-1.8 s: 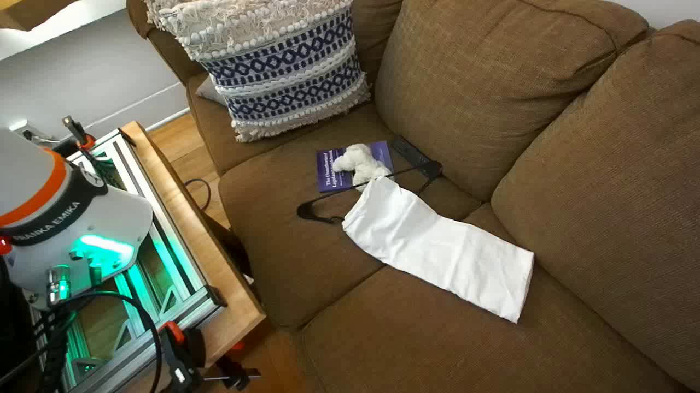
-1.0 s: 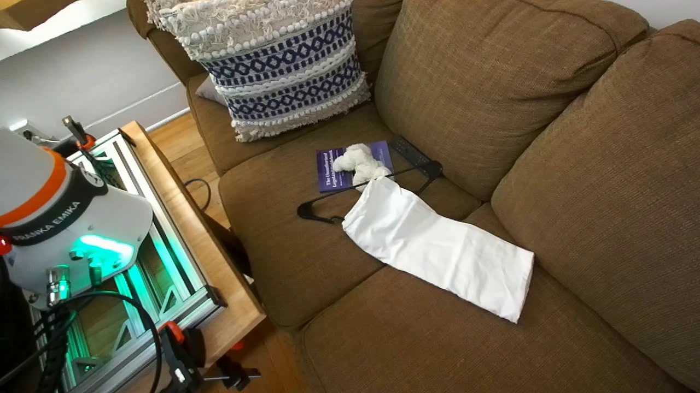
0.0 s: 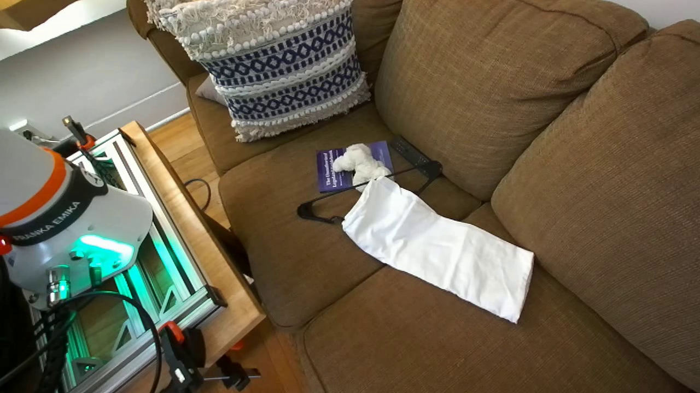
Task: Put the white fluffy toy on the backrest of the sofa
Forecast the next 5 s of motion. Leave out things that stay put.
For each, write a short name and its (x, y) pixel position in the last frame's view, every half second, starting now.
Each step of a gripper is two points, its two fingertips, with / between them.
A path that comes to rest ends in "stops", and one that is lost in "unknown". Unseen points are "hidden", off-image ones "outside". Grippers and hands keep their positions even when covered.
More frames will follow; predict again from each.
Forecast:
gripper: outside outside outside outside outside outside outside outside (268, 113)/(248, 94) (272, 134)/(256, 113) (318, 161)/(317, 137)

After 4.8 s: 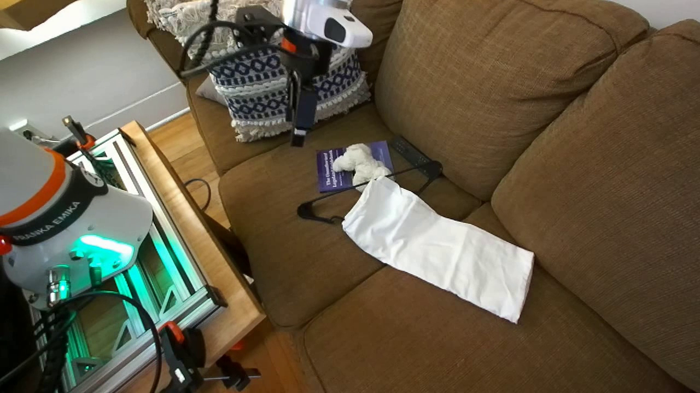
white fluffy toy: (362, 164) (362, 164) (362, 164) (363, 164) (363, 165) (364, 163) (365, 160) (414, 105) (462, 49) hidden hidden
gripper: (296, 144)/(289, 122) (337, 157)/(342, 135) (342, 142)/(353, 120) (352, 144)/(371, 123) (350, 156)/(369, 139) (352, 159)/(362, 149) (355, 149)/(356, 147) (368, 101)/(368, 98) (413, 47)/(415, 44) outside outside

